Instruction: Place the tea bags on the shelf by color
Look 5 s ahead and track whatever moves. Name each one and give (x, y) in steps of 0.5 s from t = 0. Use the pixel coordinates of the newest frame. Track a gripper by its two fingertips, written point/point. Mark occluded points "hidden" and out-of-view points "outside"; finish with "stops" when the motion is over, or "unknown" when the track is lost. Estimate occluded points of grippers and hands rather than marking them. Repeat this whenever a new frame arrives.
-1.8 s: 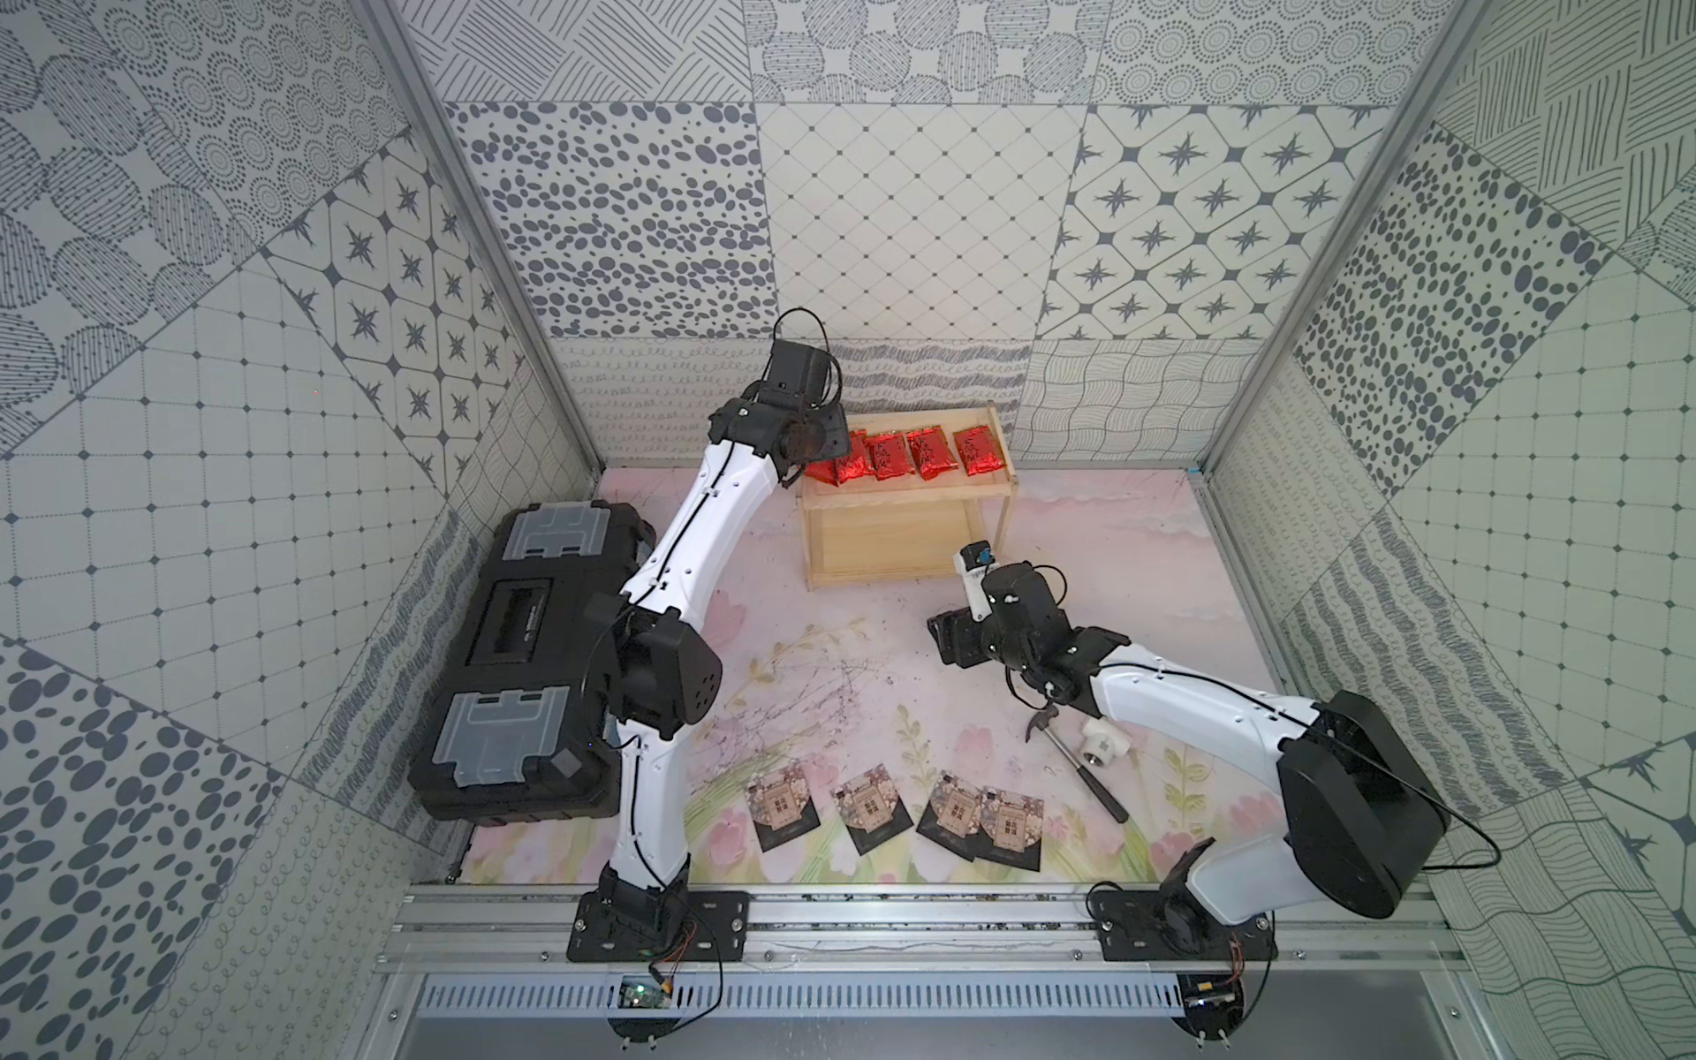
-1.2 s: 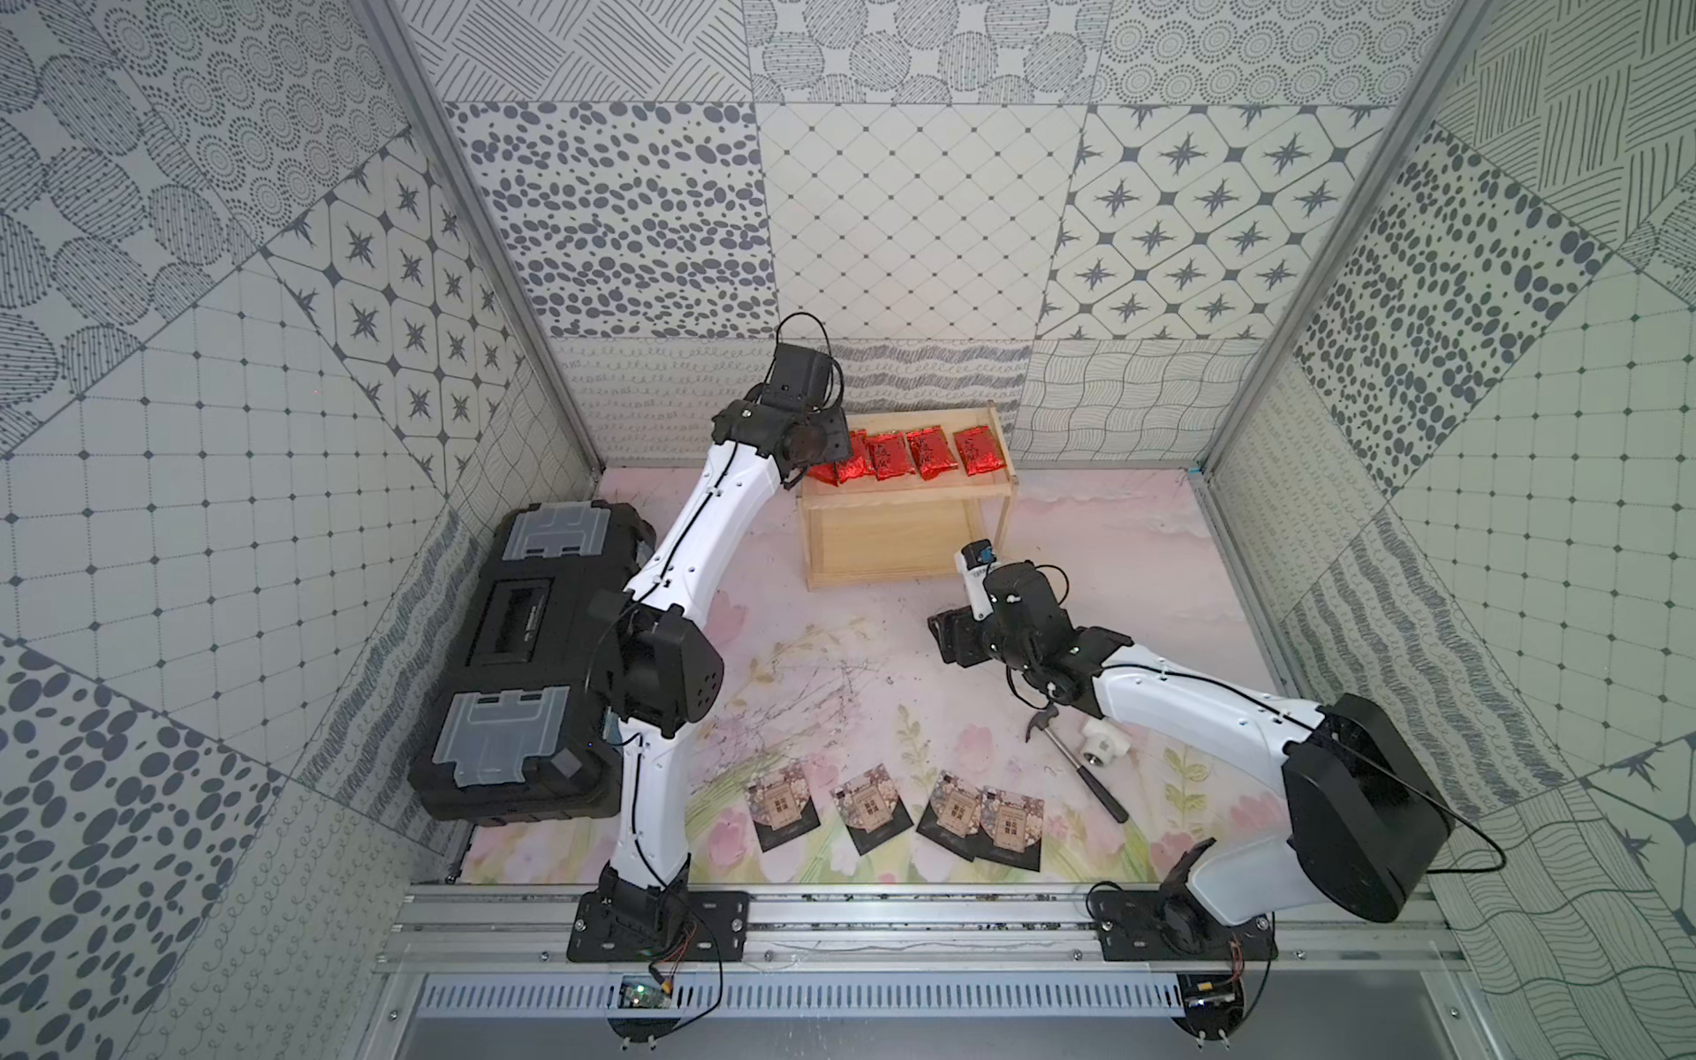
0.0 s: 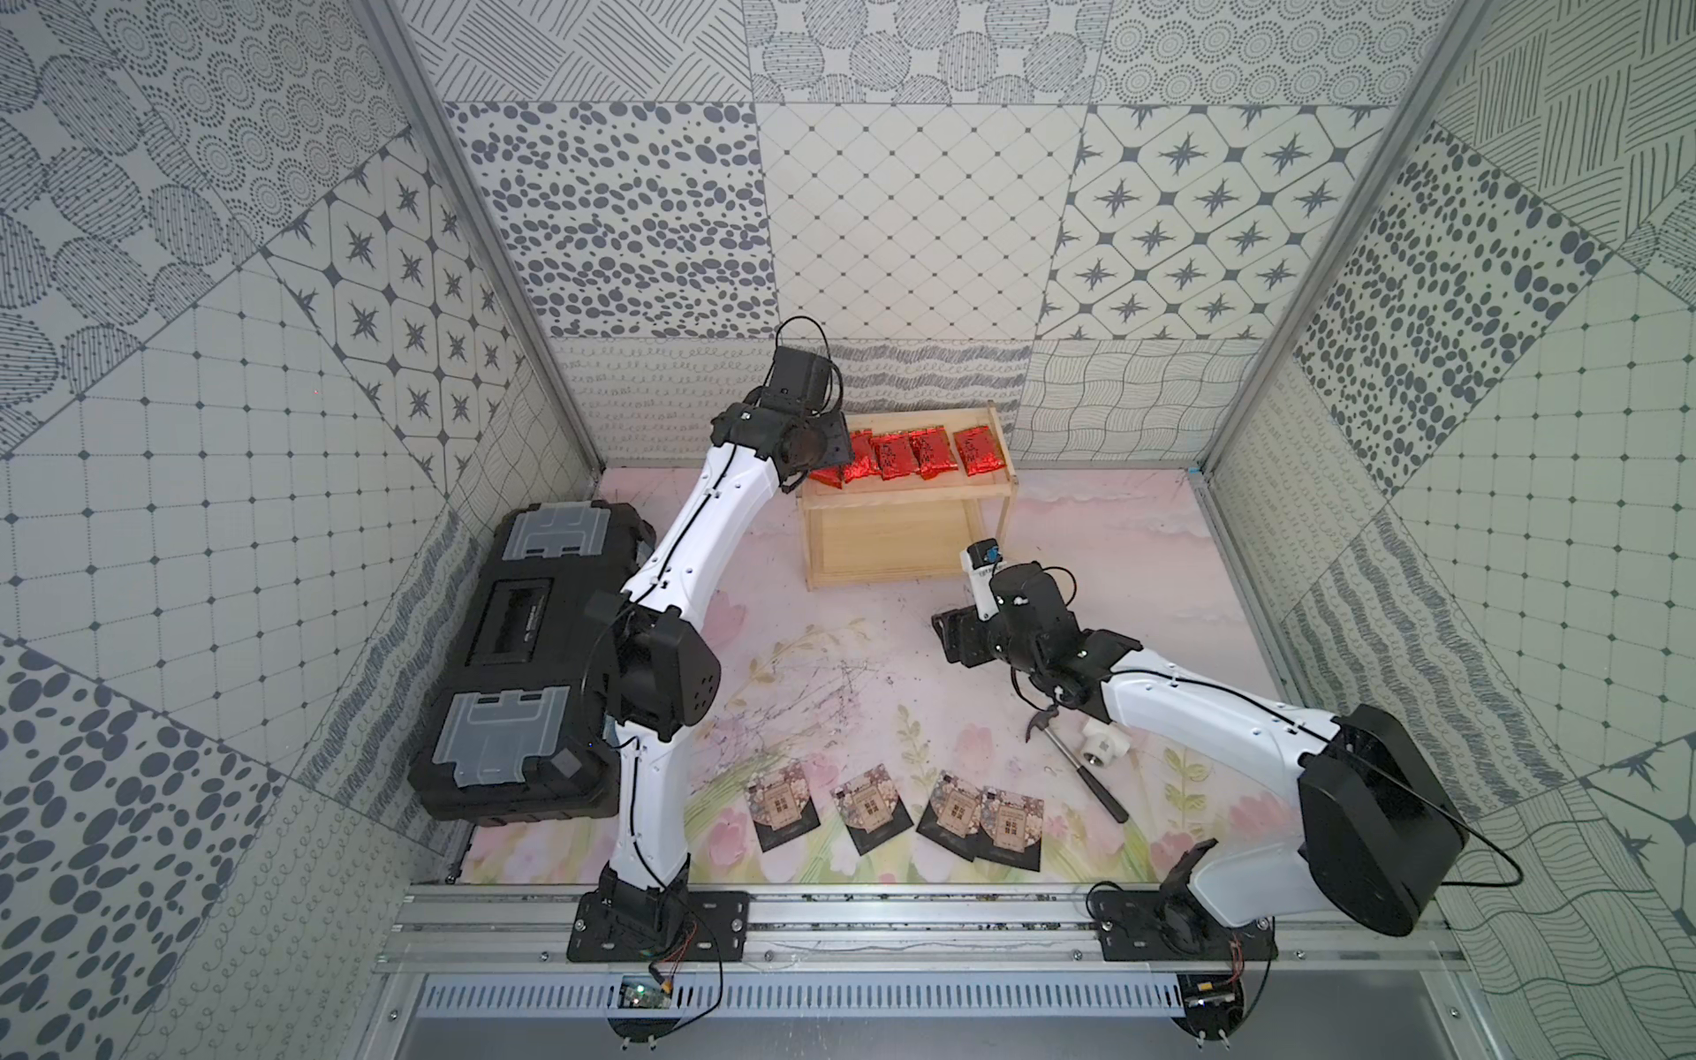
black and beige tea bag: (782, 806) (782, 806) (782, 806) (782, 806) (782, 806) (780, 805) (771, 803) (766, 800) (790, 750) (840, 713) (843, 710)
robot's left gripper: (800, 452)/(837, 443) (801, 444)/(832, 436) (815, 442)/(838, 437) (817, 445)/(840, 439) (816, 446)/(840, 440) (801, 416)/(840, 407) (727, 544)/(769, 530) (713, 637)/(751, 618) (736, 688)/(767, 670) (804, 713)/(820, 705) (840, 680)/(853, 674)
robot's right gripper: (933, 621)/(977, 608) (934, 621)/(977, 608) (938, 621)/(974, 611) (940, 624)/(976, 614) (941, 621)/(978, 610) (881, 664)/(919, 633) (777, 805)/(801, 742) (764, 793)/(789, 730) (793, 744)/(826, 691) (848, 696)/(890, 662) (876, 704)/(901, 700)

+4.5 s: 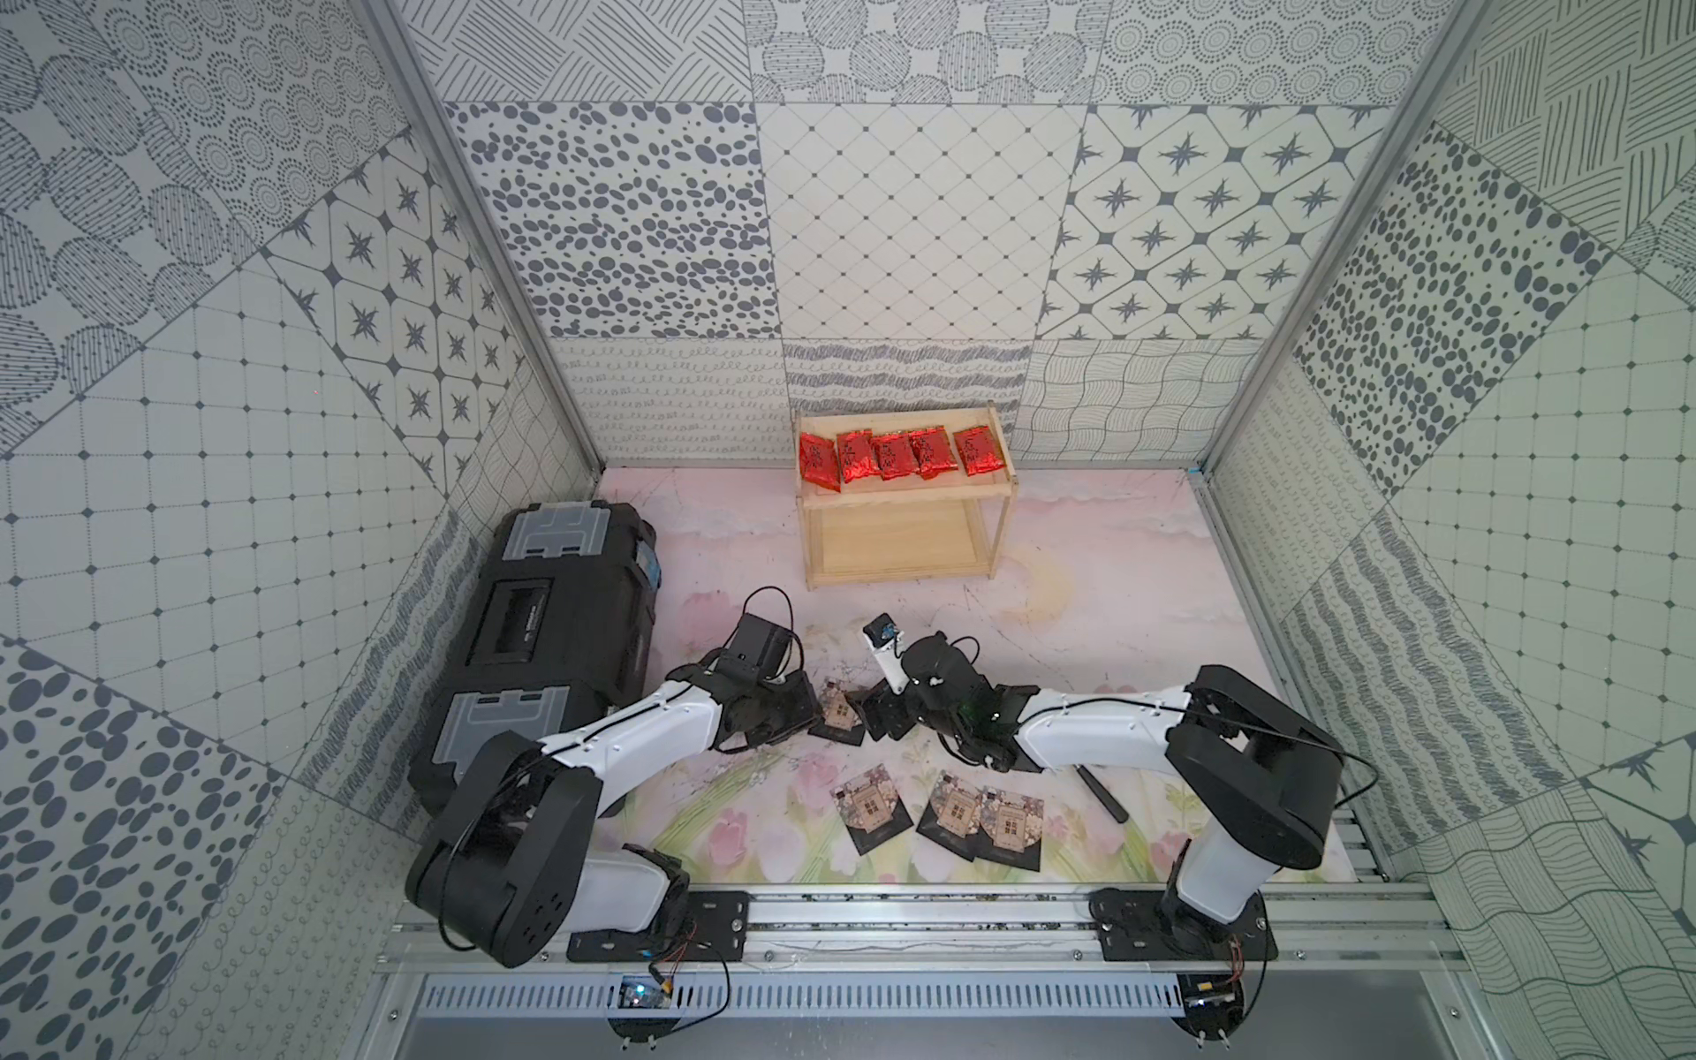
black and beige tea bag: (840, 713) (843, 710) (845, 706) (852, 697) (863, 681) (857, 676) (853, 670) (855, 641) (861, 616) (862, 606) (868, 590)
robot's left gripper: (804, 713)/(820, 705) (840, 680)/(853, 674) (830, 689)/(843, 684) (826, 692)/(840, 687) (808, 669)/(833, 651) (836, 656)/(843, 649) (837, 647)/(838, 647) (836, 618)/(837, 617) (839, 595)/(840, 594) (840, 586)/(841, 586) (838, 588)/(841, 580)
robot's right gripper: (848, 696)/(890, 662) (876, 704)/(901, 700) (869, 712)/(890, 713) (860, 699)/(864, 701) (884, 669)/(884, 669) (869, 668)/(870, 668) (872, 652)/(880, 658) (888, 635)/(899, 654) (870, 626)/(872, 644) (871, 614)/(871, 619) (870, 612)/(870, 613)

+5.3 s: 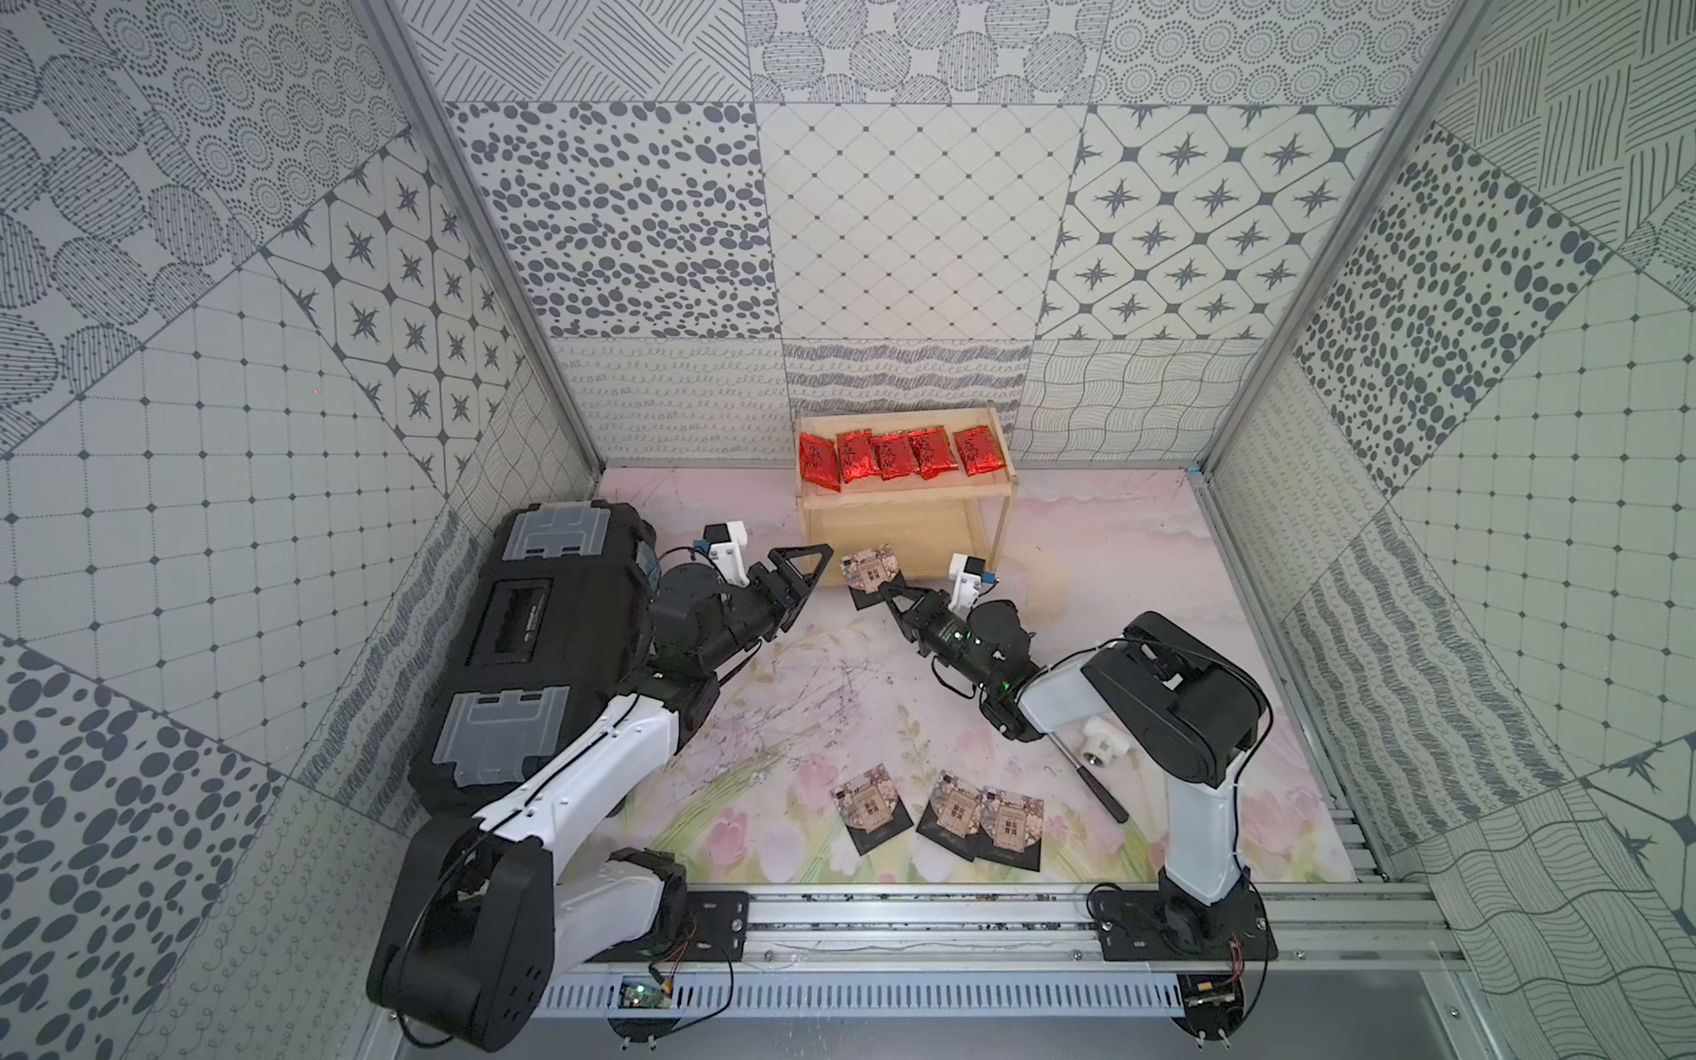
black and beige tea bag: (874, 575) (845, 546) (835, 547) stops
robot's left gripper: (810, 576)/(827, 554) (781, 610)/(809, 584) (775, 632)/(807, 605) (774, 636)/(806, 609) (775, 637)/(806, 611) (774, 637)/(806, 610) (775, 637)/(806, 610) (774, 635)/(806, 609) (773, 634)/(806, 608) (778, 652)/(809, 627) (787, 703)/(821, 677)
robot's right gripper: (881, 586)/(881, 587) (850, 554)/(851, 555) (837, 550)/(838, 551) (835, 558)/(839, 562) (823, 549)/(839, 565) (822, 550)/(843, 573) (816, 550)/(839, 574) (813, 554)/(838, 579) (817, 571)/(845, 598) (857, 644)/(885, 643) (887, 814)/(896, 800)

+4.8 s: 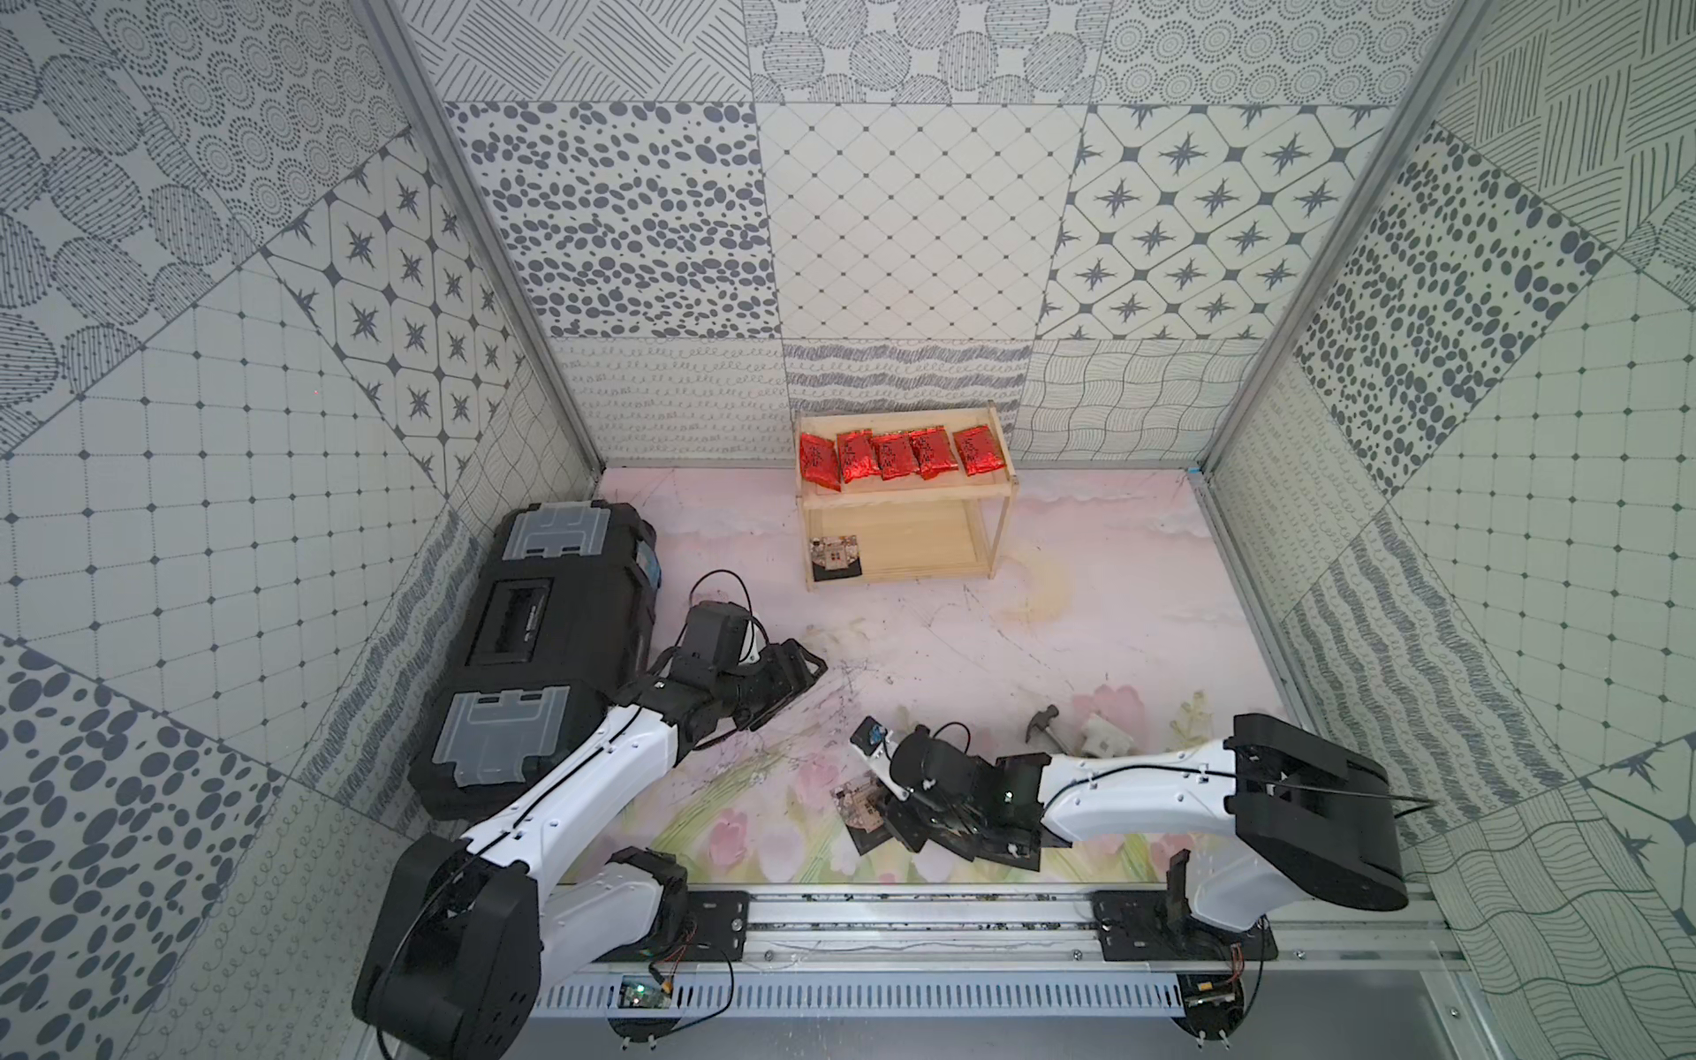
black and beige tea bag: (869, 811) (848, 782) (843, 755) (843, 755) (843, 748) (851, 721) (855, 709) (858, 699) (867, 655) (876, 616) (879, 595)
robot's left gripper: (788, 687)/(822, 662) (791, 716)/(825, 691) (824, 726)/(853, 710) (818, 740)/(846, 725) (817, 732)/(844, 718) (813, 709)/(842, 684) (834, 679)/(839, 674) (834, 675)/(835, 674) (842, 618)/(842, 617) (844, 594)/(845, 593) (836, 592)/(846, 579)
robot's right gripper: (871, 798)/(881, 784) (865, 792)/(875, 778) (860, 734)/(872, 723) (874, 740)/(884, 739) (853, 734)/(857, 735) (865, 705)/(866, 705) (862, 699)/(863, 699) (872, 676)/(880, 684) (894, 635)/(899, 658) (880, 625)/(880, 630) (886, 615)/(886, 616)

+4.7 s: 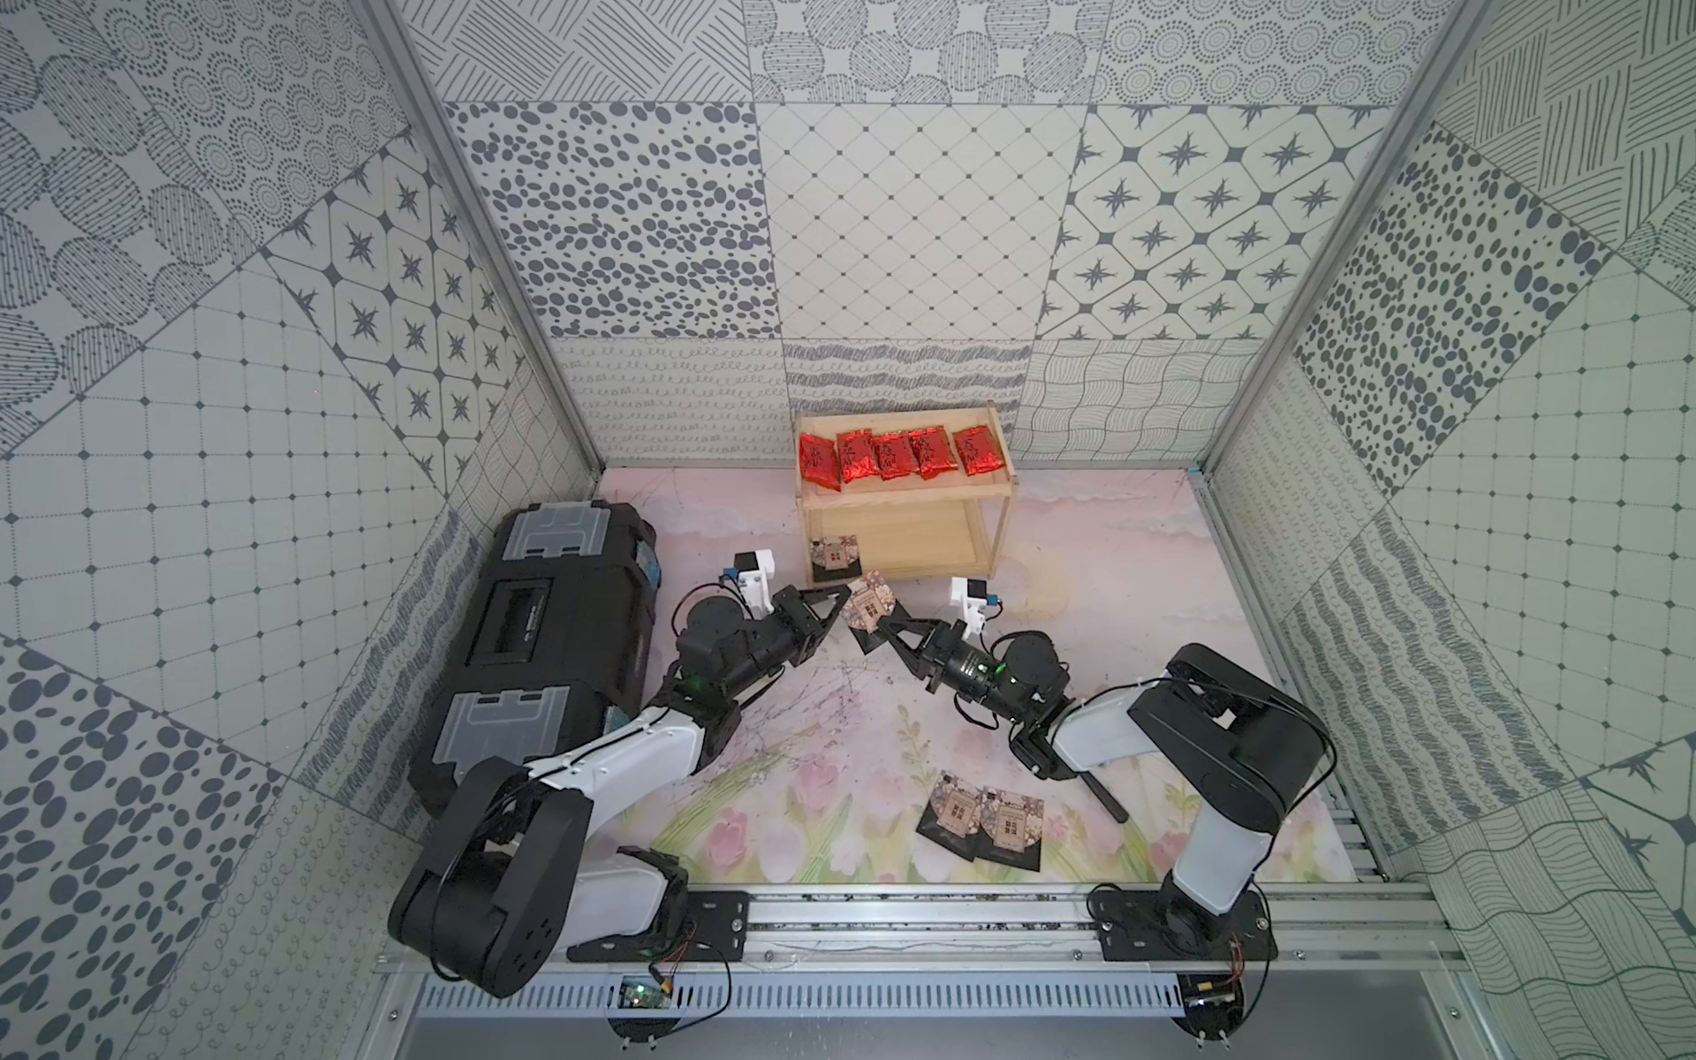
black and beige tea bag: (877, 615) (880, 581) (882, 548) stops
robot's left gripper: (845, 593)/(845, 592) (817, 584)/(843, 561) (794, 621)/(832, 594) (792, 633)/(831, 606) stops
robot's right gripper: (879, 622)/(879, 623) (898, 594)/(898, 595) (887, 554)/(887, 555) (882, 540)/(882, 541) (879, 544)/(880, 545) (879, 545)/(879, 547) (876, 542)/(883, 557) (875, 540)/(884, 568) (873, 541)/(884, 573) (871, 541)/(889, 581) (886, 603)/(920, 624)

